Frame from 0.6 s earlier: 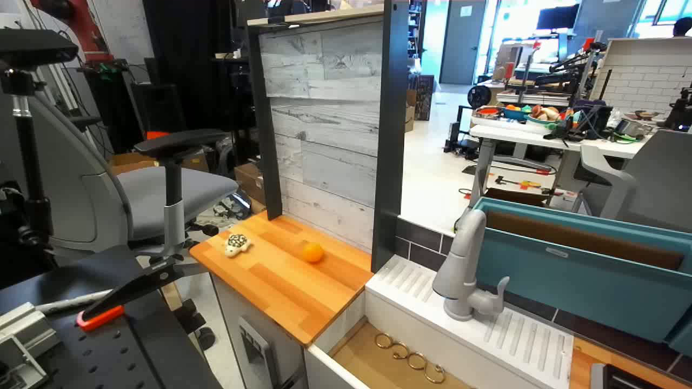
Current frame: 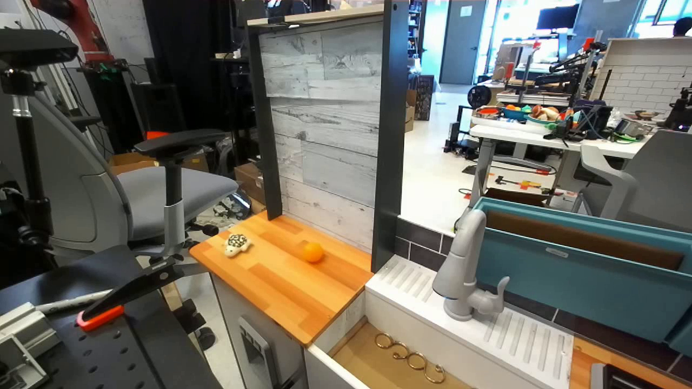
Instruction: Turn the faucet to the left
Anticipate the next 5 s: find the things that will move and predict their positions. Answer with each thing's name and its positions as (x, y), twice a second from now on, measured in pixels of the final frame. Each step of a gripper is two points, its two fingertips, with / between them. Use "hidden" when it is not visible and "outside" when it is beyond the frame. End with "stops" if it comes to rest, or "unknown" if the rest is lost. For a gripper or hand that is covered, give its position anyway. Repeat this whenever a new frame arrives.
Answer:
gripper: outside outside outside (417, 21)/(223, 112) (432, 208)/(327, 207) (466, 262)/(377, 245) (476, 308)/(405, 277) (488, 321)/(420, 288) (475, 300)/(416, 272) (470, 293)/(414, 268) (459, 288)/(406, 267)

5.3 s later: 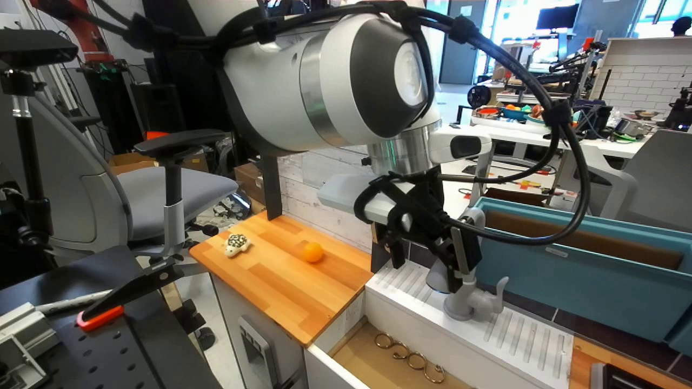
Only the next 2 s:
gripper: (453, 289)/(401, 268) (435, 281)/(386, 262) (407, 250)/(365, 239) (400, 254)/(360, 245) (375, 266)/(333, 256)

